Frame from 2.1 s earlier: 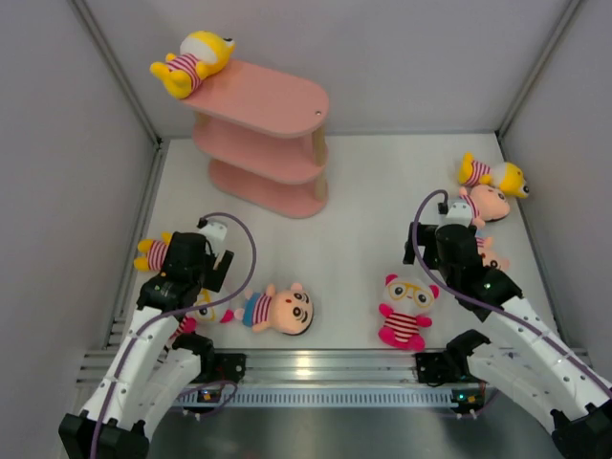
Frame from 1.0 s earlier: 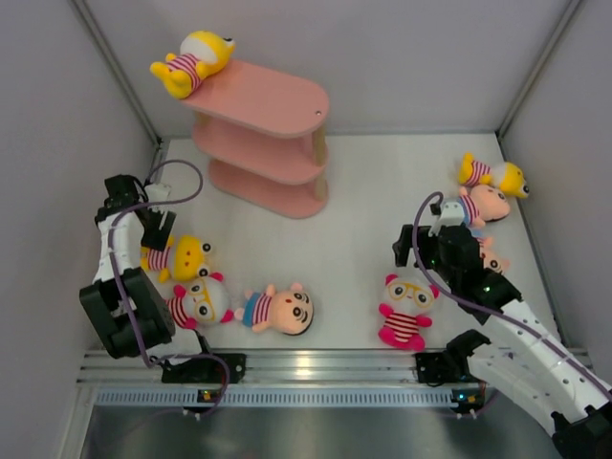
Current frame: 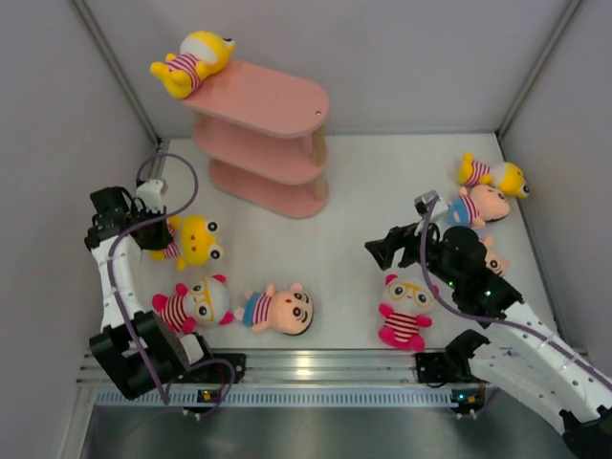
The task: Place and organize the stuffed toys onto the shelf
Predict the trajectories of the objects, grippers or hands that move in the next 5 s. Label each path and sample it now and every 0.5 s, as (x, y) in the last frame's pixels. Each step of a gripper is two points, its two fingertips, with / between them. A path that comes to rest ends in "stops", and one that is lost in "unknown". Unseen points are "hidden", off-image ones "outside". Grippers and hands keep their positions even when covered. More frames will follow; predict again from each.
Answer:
yellow striped plush frog: (189, 240) (204, 220) (209, 218) (226, 198) (248, 136) (252, 152) (249, 135) (247, 76) (252, 69) stops
robot's left gripper: (170, 239)/(170, 239) (178, 221)/(178, 221) (189, 223)/(189, 223) (173, 215)/(195, 223) (198, 157)/(222, 186) (227, 155)/(240, 176) (236, 147)/(236, 147) (233, 94)/(233, 94) (229, 79)/(239, 85) (219, 72)/(247, 86) (196, 61)/(236, 81)
robot's right gripper: (366, 243)/(391, 230) (251, 252)/(269, 226) (212, 242)/(224, 226) (241, 204)/(242, 203) (261, 147)/(262, 147) (262, 161)/(263, 161) (274, 156)/(286, 154) (322, 150)/(341, 146) (325, 164)/(345, 159) (348, 164)/(373, 160) (472, 151)/(501, 169)

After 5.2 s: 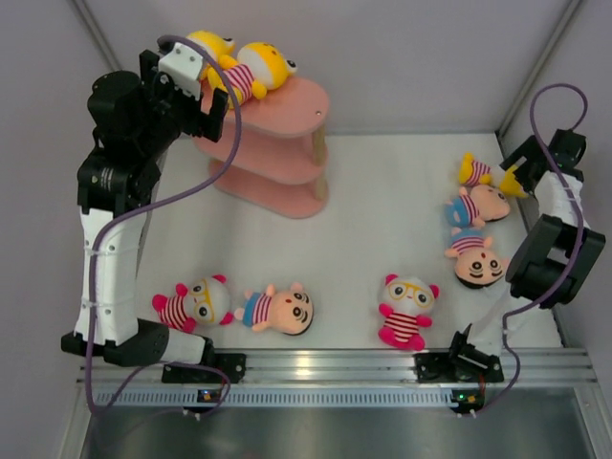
yellow striped plush frog: (494, 176) (494, 176) (458, 120) (397, 70) (307, 79) (292, 94) stops
pink and white plush panda: (194, 305) (194, 305) (194, 305) (194, 305) (194, 305) (194, 305) (194, 305) (194, 305) (196, 305) (201, 271) (210, 238)
robot's left gripper: (184, 81)/(226, 102) (183, 116)/(222, 139) (199, 139)/(228, 161) (197, 168)/(227, 193) (193, 191)/(223, 215) (195, 193)/(224, 217) (198, 199)/(226, 223) (189, 251)/(214, 272) (195, 296)/(212, 318) (215, 267)/(215, 267) (221, 230)/(222, 231)
robot's right gripper: (501, 167)/(526, 188) (503, 164)/(527, 181) (510, 173)/(511, 174) (407, 49)/(409, 49) (314, 79)/(315, 79) (303, 83)/(311, 79) (306, 77)/(336, 62) (355, 107)/(389, 91) (349, 202)/(375, 190) (289, 258)/(303, 230) (257, 258)/(271, 231)

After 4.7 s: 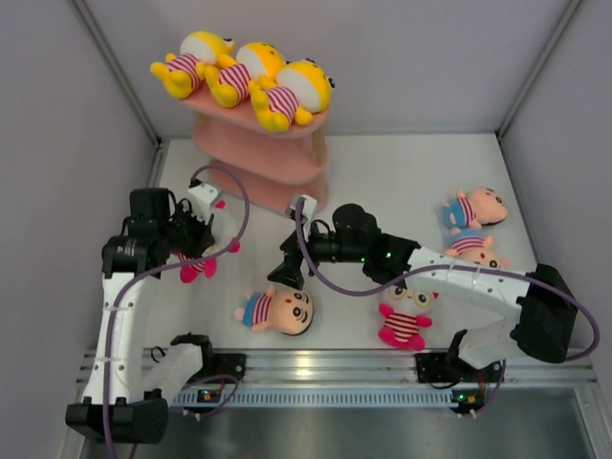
pink and white plush panda: (204, 241) (216, 235) (231, 230) (256, 213) (255, 204) (248, 203) (236, 186) (226, 162) (223, 140) (225, 132) (230, 129)
robot's left gripper: (211, 240)/(212, 240) (225, 232)/(226, 233) (216, 227)/(236, 242) (198, 230)/(223, 255) (214, 236)/(236, 261) (222, 239)/(227, 244) (212, 221)/(213, 221) (203, 183)/(203, 183) (207, 154)/(207, 154) (210, 147)/(211, 147) (208, 144)/(220, 146)
robot's right gripper: (268, 276)/(279, 248) (235, 245)/(251, 221) (239, 238)/(240, 237) (269, 217)/(270, 216) (262, 207)/(263, 207) (257, 210)/(258, 210) (274, 217)/(292, 207) (313, 217)/(334, 204) (318, 228)/(341, 216) (323, 227)/(347, 216) (326, 230)/(352, 219)

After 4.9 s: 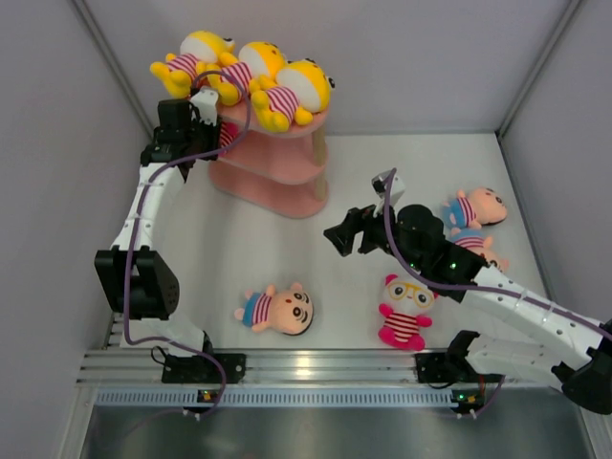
pink and white plush panda: (407, 311) (407, 311) (406, 313) (396, 300) (372, 263) (350, 228) (346, 225) (295, 219) (263, 187) (265, 166) (275, 155)
robot's left gripper: (209, 144)/(219, 146) (195, 141)/(217, 147) (195, 179)/(218, 187) (208, 211)/(228, 222) (245, 225)/(260, 240) (308, 233)/(318, 262) (323, 227)/(327, 238) (277, 213)/(277, 213) (238, 194)/(238, 194) (247, 167)/(247, 167) (260, 167)/(260, 167)
robot's right gripper: (326, 230)/(351, 219) (357, 229)/(390, 223) (393, 276)/(427, 274) (403, 291)/(404, 291) (374, 228)/(375, 228) (367, 211)/(368, 212) (366, 209)/(367, 210) (362, 210)/(383, 218) (373, 212)/(395, 218) (375, 219)/(398, 224) (377, 220)/(400, 225)

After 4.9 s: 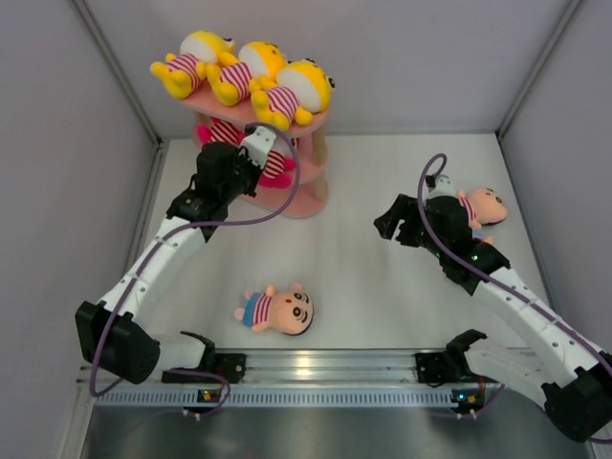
plush boy doll in blue shorts: (277, 310) (277, 310) (277, 310) (277, 310) (277, 310) (277, 310) (272, 297) (238, 248) (220, 205) (218, 179) (220, 177)
robot's left gripper: (258, 167)/(258, 167) (253, 159)/(253, 159) (252, 152)/(257, 155) (235, 145)/(251, 154) (226, 204)/(242, 219) (243, 295)/(248, 317) (251, 308)/(251, 308) (216, 268)/(216, 268) (190, 212)/(190, 212) (205, 199)/(205, 199) (204, 197)/(215, 197)
robot's right gripper: (377, 220)/(400, 225) (377, 220)/(400, 225) (377, 223)/(401, 227) (375, 225)/(398, 229) (365, 243)/(388, 243) (364, 255)/(386, 255) (367, 260)/(390, 262) (372, 258)/(394, 260) (379, 256)/(402, 258) (380, 249)/(406, 252) (382, 246)/(408, 248)

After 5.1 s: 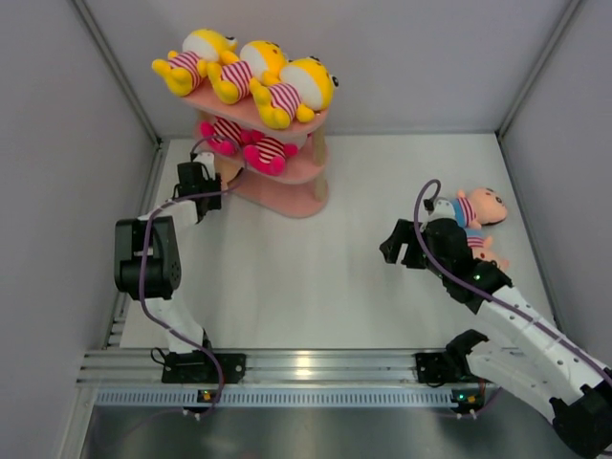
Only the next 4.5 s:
plush boy doll in blue shorts: (220, 177) (216, 178) (212, 179) (214, 179) (216, 179) (215, 175) (220, 163) (226, 163) stops
robot's left gripper: (203, 199)/(217, 199) (194, 194)/(216, 195) (186, 211)/(194, 211) (194, 218)/(207, 217) (202, 203)/(207, 203) (205, 193)/(205, 193) (210, 176)/(210, 176) (216, 175)/(221, 175) (204, 175)/(219, 174) (204, 198)/(220, 200)
robot's right gripper: (382, 245)/(408, 248) (382, 245)/(409, 247) (384, 244)/(410, 247) (387, 247)/(413, 250) (389, 249)/(416, 252) (389, 250)/(416, 253) (389, 249)/(415, 253) (390, 249)/(417, 254) (413, 226)/(447, 235) (482, 194)/(510, 212)

